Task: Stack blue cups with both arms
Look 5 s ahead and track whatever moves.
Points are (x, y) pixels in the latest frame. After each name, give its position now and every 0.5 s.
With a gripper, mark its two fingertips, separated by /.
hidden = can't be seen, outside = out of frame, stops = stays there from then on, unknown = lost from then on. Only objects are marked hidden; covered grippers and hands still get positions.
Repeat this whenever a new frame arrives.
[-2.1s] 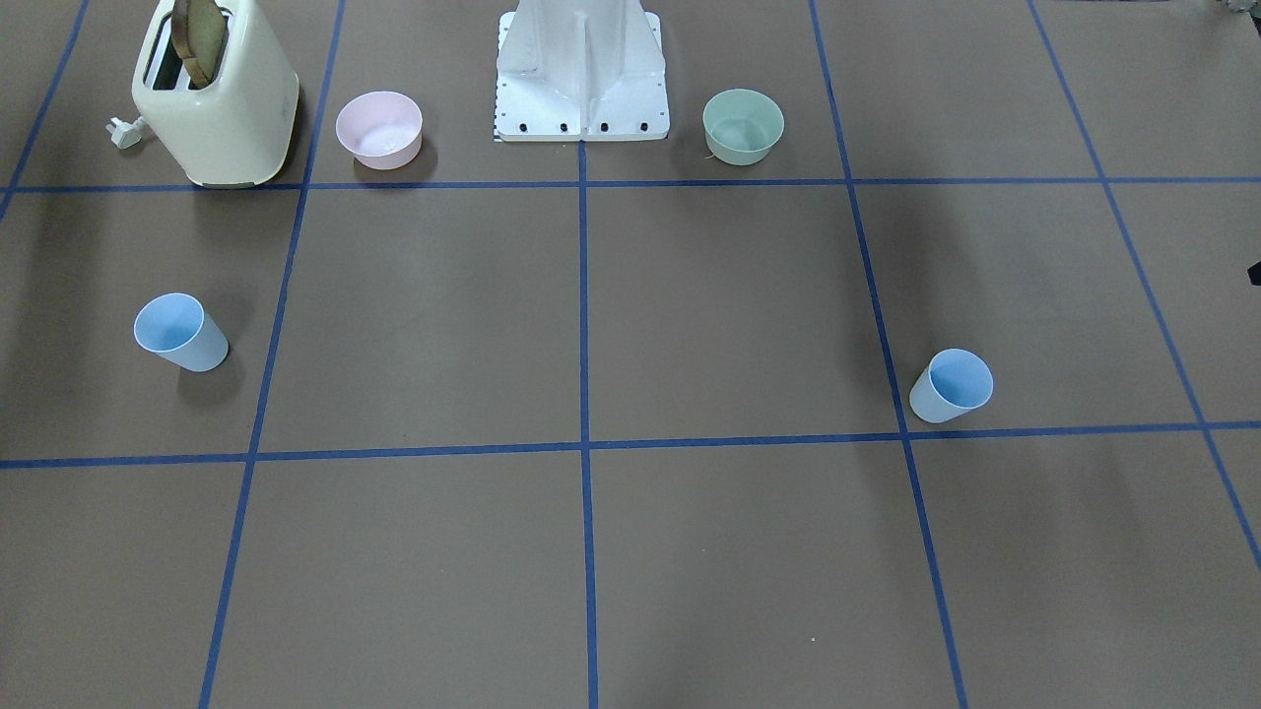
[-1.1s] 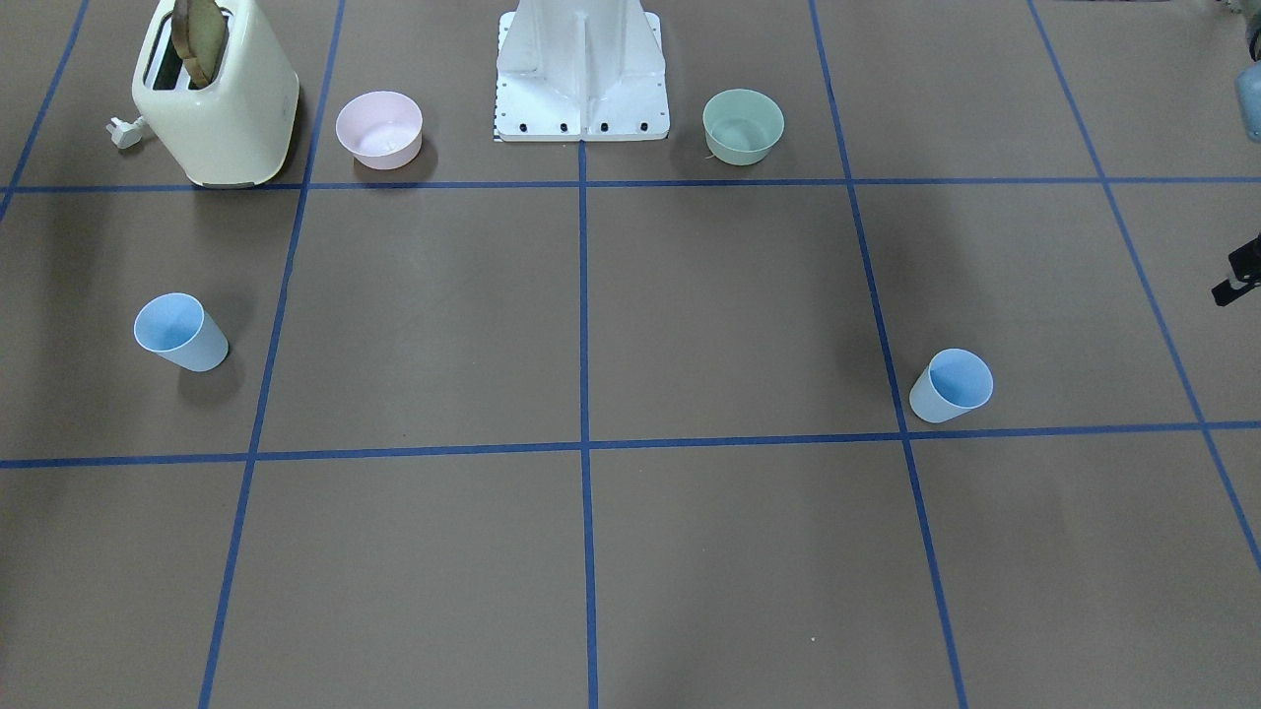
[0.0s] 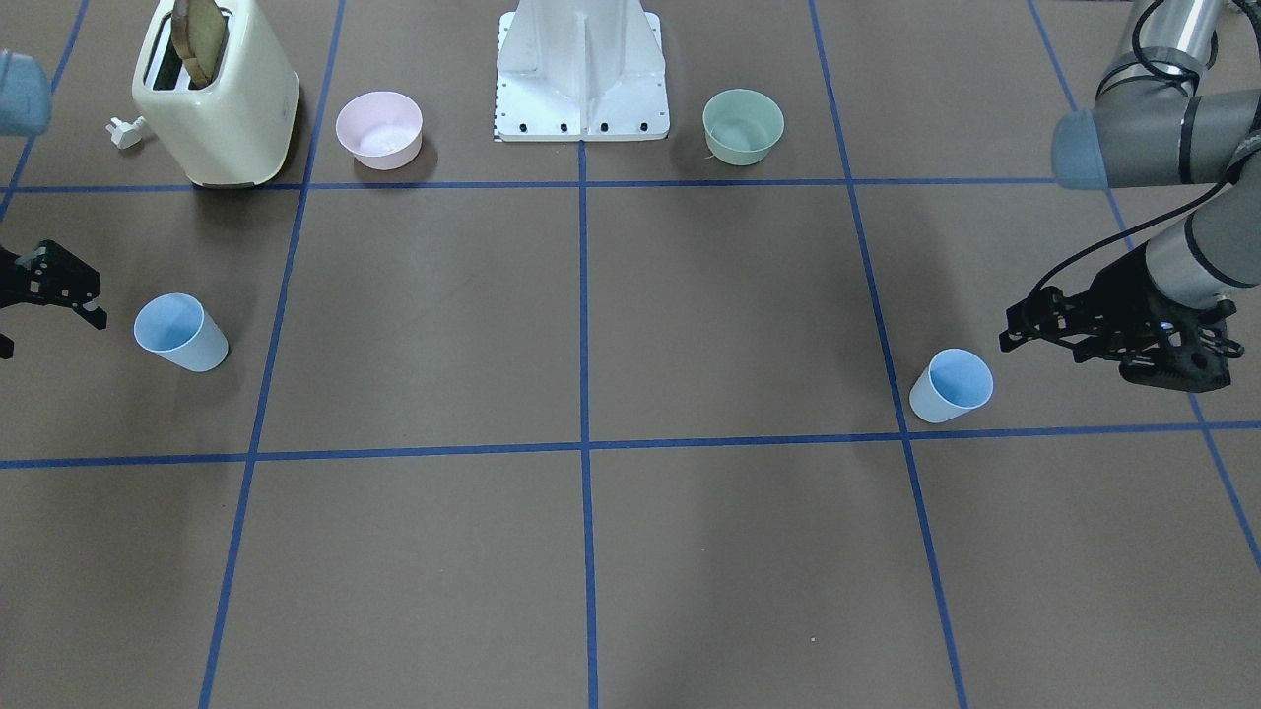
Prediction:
light blue cup: (181, 333) (181, 333) (181, 333) (181, 333) (181, 333) (180, 331) (179, 329) (177, 327) (181, 334) (207, 335) (262, 326)
light blue cup: (952, 386) (952, 386) (952, 386) (945, 380) (938, 374) (909, 373) (872, 375) (835, 376) (782, 373) (726, 358) (667, 330)
robot's left gripper: (1072, 356)/(1003, 345) (1039, 365)/(975, 356) (1016, 374)/(961, 366) (1003, 373)/(951, 364) (979, 370)/(953, 365) (958, 369)/(956, 368) (927, 372)/(925, 372) (869, 368)/(867, 368) (817, 359)/(815, 360) (755, 352)/(753, 352) (679, 324)/(677, 324)
robot's right gripper: (101, 325)/(15, 351) (130, 315)/(50, 341) (147, 308)/(70, 336) (169, 307)/(95, 334) (185, 310)/(117, 335) (185, 314)/(129, 335) (173, 323)/(141, 335) (149, 332)/(144, 334) (141, 336)/(139, 337) (162, 342)/(160, 343) (199, 335)/(196, 336)

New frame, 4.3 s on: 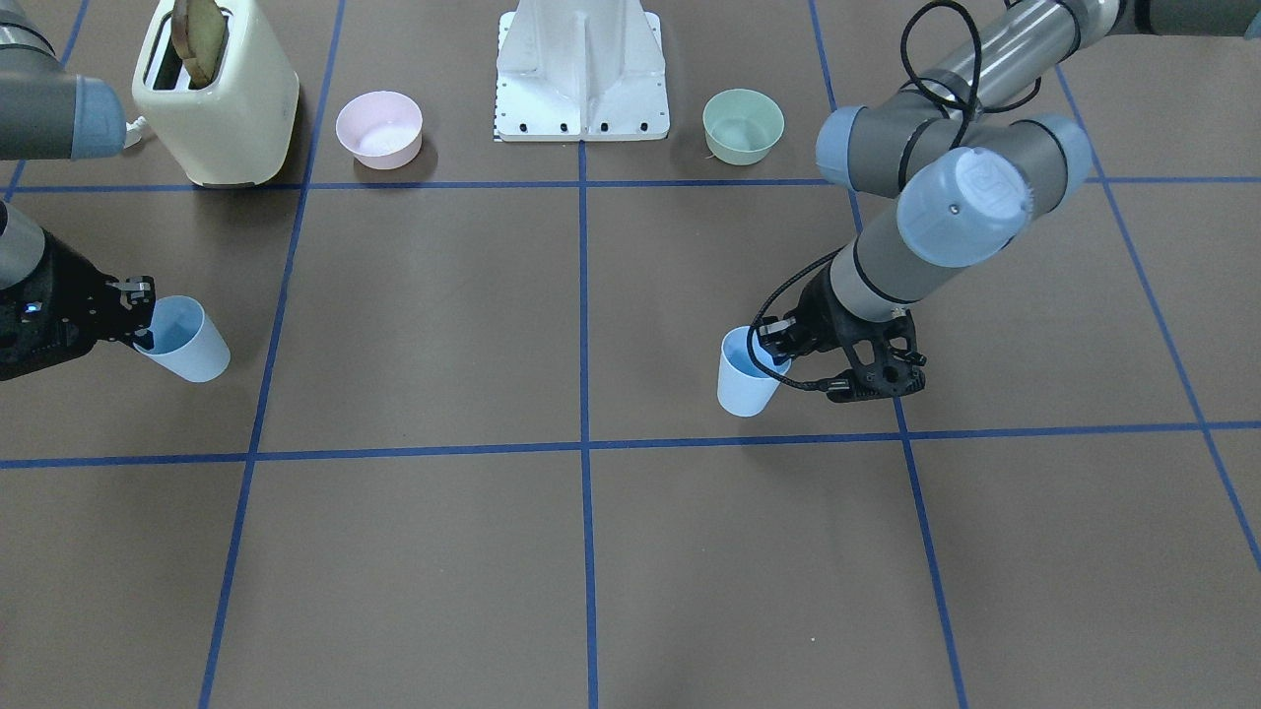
light blue cup: (183, 339) (238, 330) (294, 321) (346, 312) (383, 301) (421, 289) (470, 278) (548, 264) (583, 259) stops
light blue cup: (751, 370) (692, 342) (633, 314) (583, 289) stops
robot's left gripper: (781, 357)/(779, 358) (713, 337)/(711, 338) (644, 303)/(642, 304) (611, 275)/(609, 275) (612, 273)/(610, 273) (625, 277)/(593, 277) (736, 296)/(666, 291) (844, 334)/(773, 323) (882, 345)/(812, 332) stops
robot's right gripper: (148, 343)/(146, 344) (182, 339)/(180, 340) (249, 328)/(247, 329) (309, 316)/(307, 317) (325, 314)/(323, 315) (347, 310)/(345, 310) (442, 276)/(440, 277) (525, 262)/(523, 263) (558, 263)/(556, 264) stops

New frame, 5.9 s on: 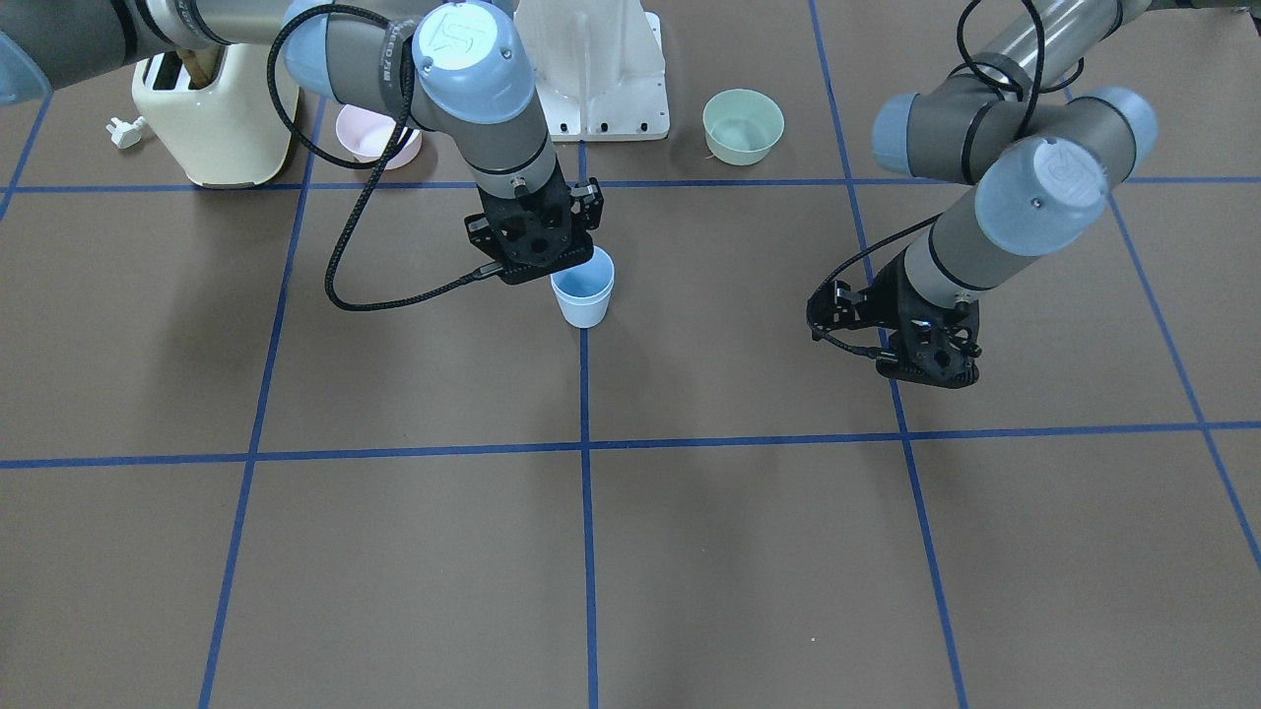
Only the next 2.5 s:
robot's left gripper: (887, 346)/(817, 333) (904, 354)/(833, 340) (1025, 388)/(947, 367) (1198, 387)/(1115, 365) outside/(1239, 348) outside
robot's right gripper: (572, 248)/(531, 262) (555, 248)/(479, 272) (357, 337)/(263, 347) (26, 414)/outside outside outside

